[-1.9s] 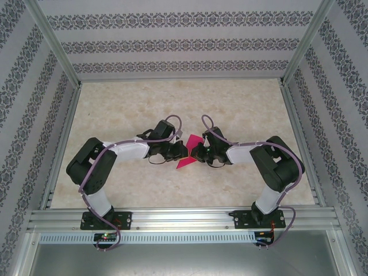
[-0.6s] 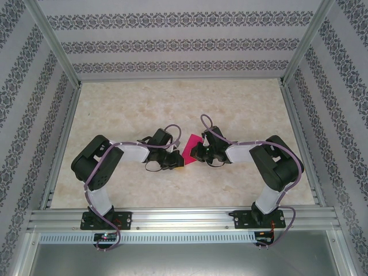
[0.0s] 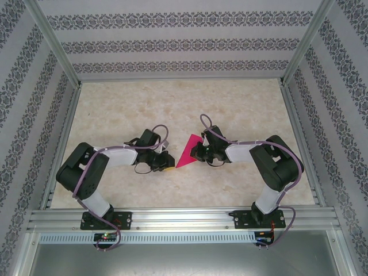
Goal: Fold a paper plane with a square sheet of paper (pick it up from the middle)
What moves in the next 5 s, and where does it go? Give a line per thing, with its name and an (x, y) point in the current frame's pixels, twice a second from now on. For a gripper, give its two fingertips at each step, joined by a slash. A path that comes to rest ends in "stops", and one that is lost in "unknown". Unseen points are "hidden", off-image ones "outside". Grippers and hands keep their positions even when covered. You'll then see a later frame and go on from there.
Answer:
robot's left gripper: (173, 168)/(175, 167) (186, 160)/(187, 159) (184, 161)/(185, 161) (184, 161)/(184, 161) (184, 161)/(185, 161) (184, 163)/(186, 162) (186, 151)/(188, 150) (183, 155)/(185, 155) stops
robot's right gripper: (191, 155)/(191, 156) (191, 155)/(191, 156) (191, 154)/(192, 154) (191, 156)/(191, 157) (200, 151)/(201, 152) (207, 141)/(211, 144) (204, 151)/(210, 155) (199, 155)/(205, 159) (196, 151)/(201, 156) (197, 149)/(203, 154) (199, 152)/(204, 157)

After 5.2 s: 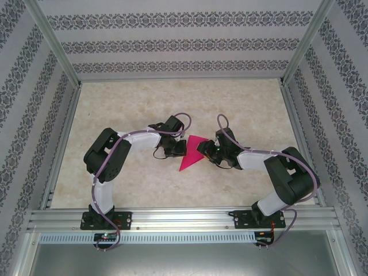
robot's left gripper: (184, 156)/(184, 155) (184, 156)/(185, 155) (180, 152)/(185, 152) (184, 165)/(191, 168) (181, 163)/(188, 167) (181, 162)/(185, 165) (179, 160)/(185, 163) (179, 160)/(185, 164) (180, 160)/(183, 162) (183, 159)/(184, 160) (186, 159)/(186, 159)
robot's right gripper: (197, 150)/(202, 154) (194, 151)/(198, 154) (195, 153)/(196, 153) (194, 152)/(196, 153) (194, 152)/(195, 153) (193, 151)/(195, 152) (193, 151)/(194, 152) (194, 152)/(194, 152) (193, 152)/(194, 152) (193, 148)/(196, 151) (200, 142)/(206, 147)

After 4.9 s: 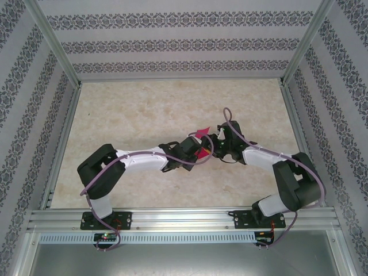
robot's right gripper: (198, 144)/(204, 149) (202, 142)/(208, 147) (201, 148)/(205, 150) (193, 147)/(194, 148) (190, 146)/(191, 148) (190, 146)/(192, 147) (190, 146)/(192, 148) (191, 147)/(193, 149) (190, 147)/(193, 149) stops

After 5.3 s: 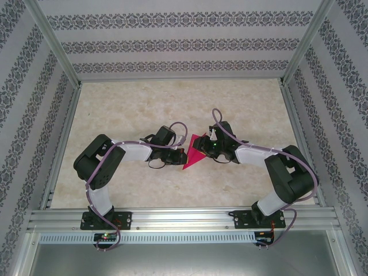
robot's right gripper: (192, 146)/(197, 150) (193, 146)/(199, 150) (198, 143)/(203, 146) (195, 146)/(198, 147) (189, 147)/(191, 148) stops

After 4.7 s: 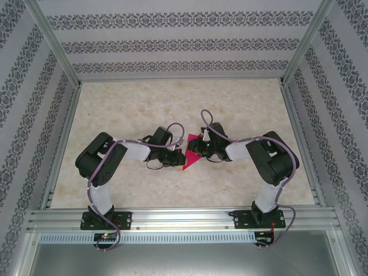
robot's left gripper: (186, 164)/(186, 164) (184, 164)/(185, 164) (184, 164)/(184, 164) (184, 164)/(185, 164) (184, 164)/(185, 164) (182, 165)/(183, 165) (181, 165)/(182, 164) (179, 167)/(179, 166) (178, 166)/(179, 166) (181, 156)/(182, 156) (189, 160)/(190, 159)

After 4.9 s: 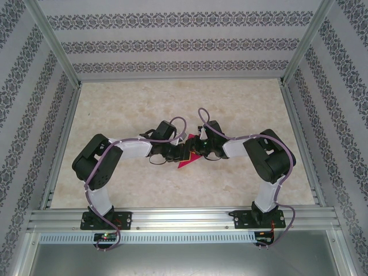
robot's left gripper: (189, 159)/(190, 159) (186, 160)/(187, 160) (184, 163)/(185, 162) (178, 166)/(180, 166) (182, 161)/(185, 160) (183, 166)/(185, 165) (179, 168)/(181, 168) (185, 159)/(187, 159) (186, 161)/(188, 160) (184, 160)/(185, 160) (183, 160)/(184, 160)

